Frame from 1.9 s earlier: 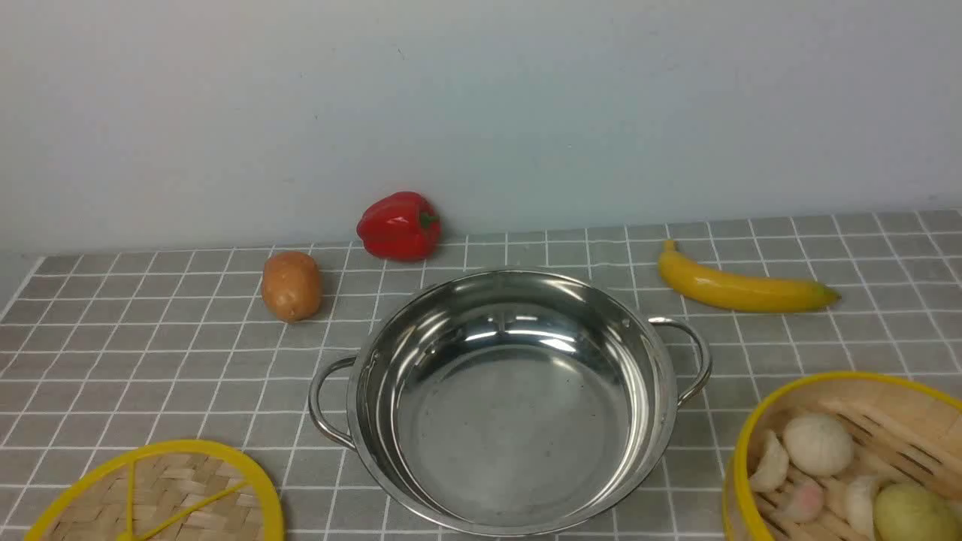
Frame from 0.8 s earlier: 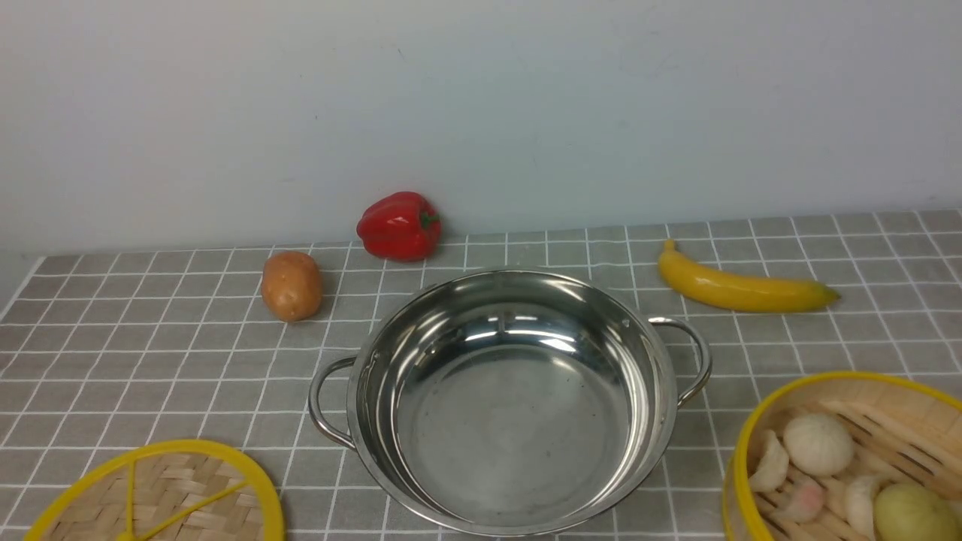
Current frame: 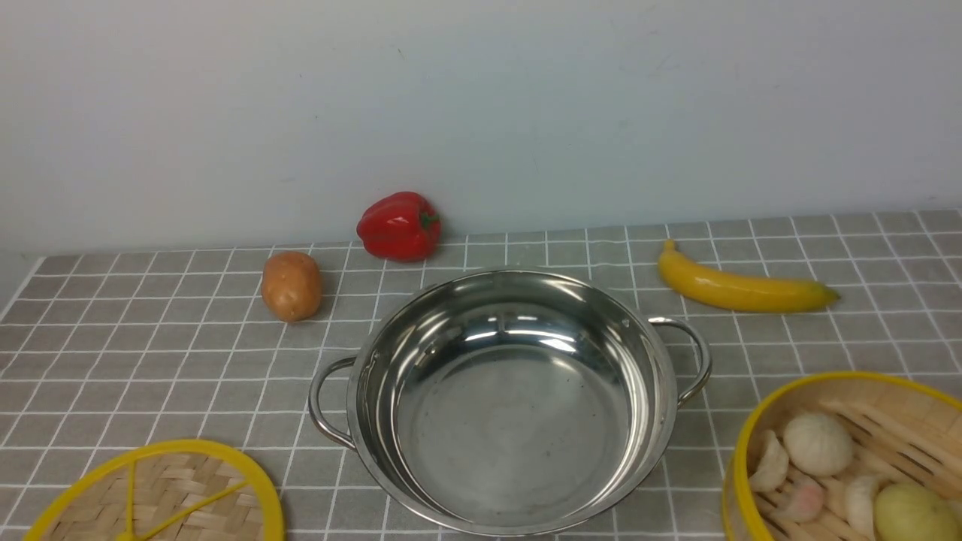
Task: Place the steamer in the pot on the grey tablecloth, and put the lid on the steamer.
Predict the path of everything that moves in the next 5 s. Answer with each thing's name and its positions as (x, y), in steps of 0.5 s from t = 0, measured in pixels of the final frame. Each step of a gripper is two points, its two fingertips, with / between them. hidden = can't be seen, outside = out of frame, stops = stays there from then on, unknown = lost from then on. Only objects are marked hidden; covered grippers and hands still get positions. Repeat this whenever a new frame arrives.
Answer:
yellow-rimmed bamboo steamer with dumplings: (867, 490) (867, 490) (867, 490) (867, 490) (867, 490) (867, 490) (867, 490) (869, 489) (872, 486) (875, 484) (881, 396)
robot's right gripper: outside outside outside outside (925, 499)/(953, 482) outside/(838, 538) outside outside outside outside (889, 527)/(896, 518)

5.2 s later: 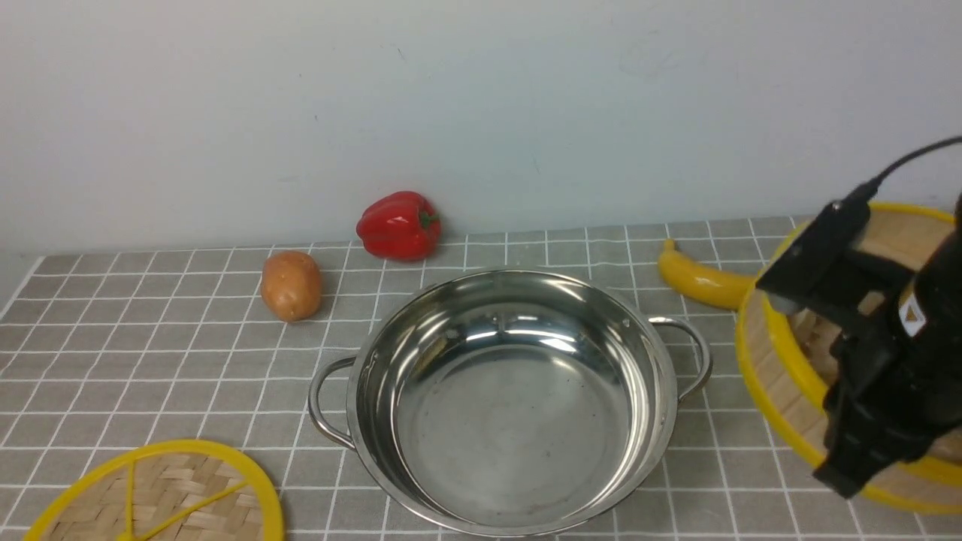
yellow-rimmed bamboo steamer with dumplings: (884, 361) (827, 286) (648, 282) (541, 325) (528, 370) (523, 395) (516, 401) stops
robot's right gripper: (850, 443)/(858, 434) (791, 365)/(797, 357) (619, 383)/(622, 372) (539, 431)/(539, 419) (533, 460)/(533, 449) (534, 483)/(534, 472) (534, 493)/(533, 476) (506, 477)/(509, 397) (505, 299)/(514, 278) (578, 97)/(579, 96) (774, 104)/(780, 100)

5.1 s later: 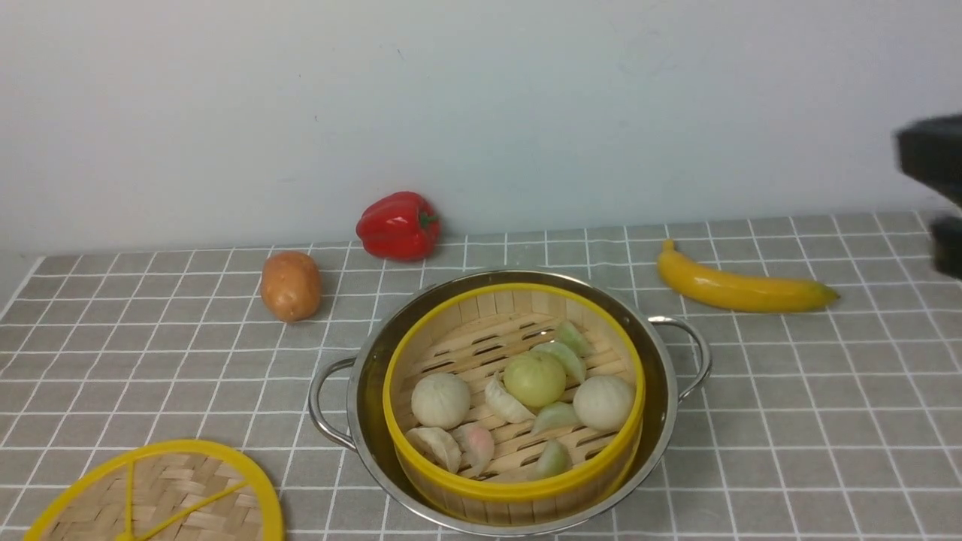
robot's left gripper: outside outside outside outside outside outside outside outside outside outside/(27, 538) outside
robot's right gripper: (930, 134)/(940, 130) outside outside outside outside stops

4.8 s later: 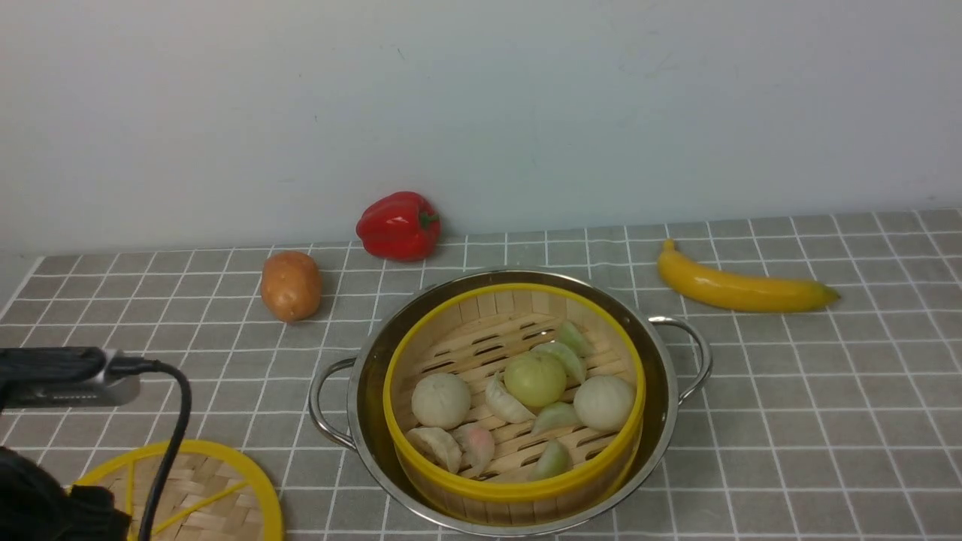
yellow-rimmed woven bamboo lid: (144, 538) (144, 538) (144, 538) (144, 538) (144, 538) (136, 518) (123, 484) (164, 326) (436, 305) (479, 350) (501, 358)
robot's left gripper: outside outside/(147, 539) (55, 517)/(132, 513) outside/(155, 536) outside/(139, 539) outside (89, 478)/(106, 479) (115, 302)/(130, 308) (399, 266)/(406, 279) (476, 321)/(479, 335) (485, 320)/(488, 334)

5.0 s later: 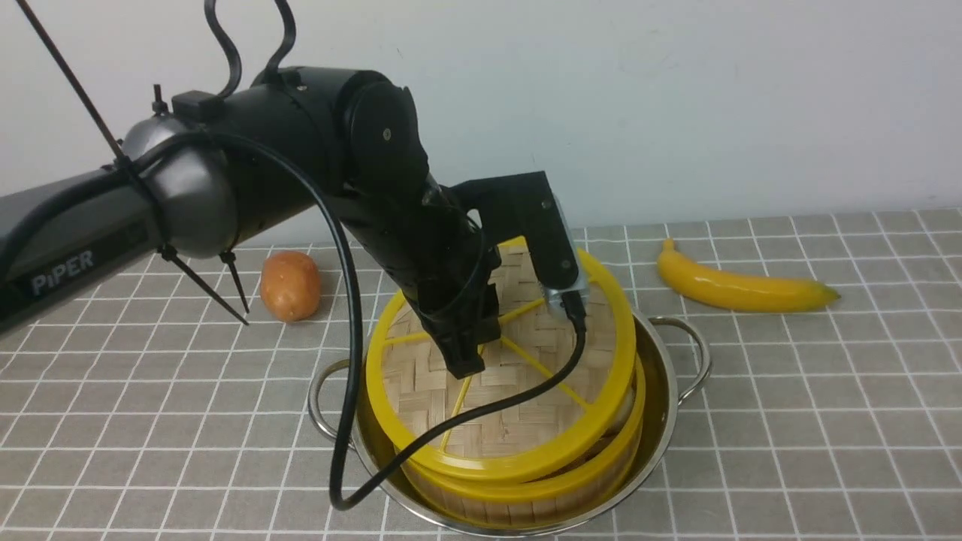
yellow-rimmed woven bamboo lid: (501, 358) (502, 362) (504, 362) (509, 378) (510, 384) (517, 372) (525, 344) (525, 343) (516, 365) (513, 379) (514, 385)
robot's left gripper: (485, 320)/(488, 334) (486, 324)/(489, 337) (487, 324)/(488, 338) (504, 341)/(505, 354) (504, 341)/(504, 354) (510, 316)/(509, 330) (511, 314)/(511, 328) (510, 292)/(511, 305) (494, 319)/(497, 331) (504, 336)/(507, 347) (506, 338)/(509, 350)

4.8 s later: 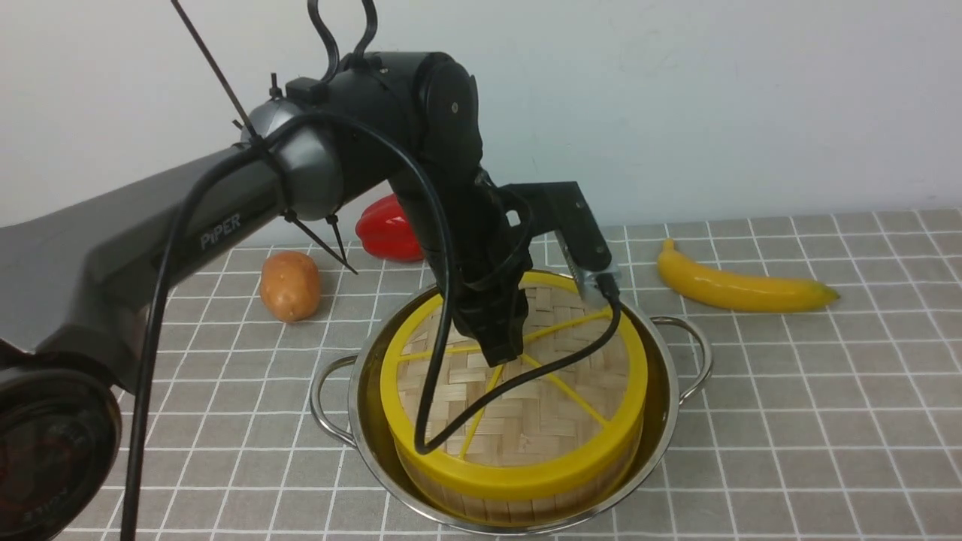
robot's left gripper: (506, 338)/(509, 350) (506, 338)/(509, 349) (514, 289)/(526, 322) (469, 98)/(512, 147) (445, 41)/(481, 71) (197, 46)/(227, 66) outside outside outside stops

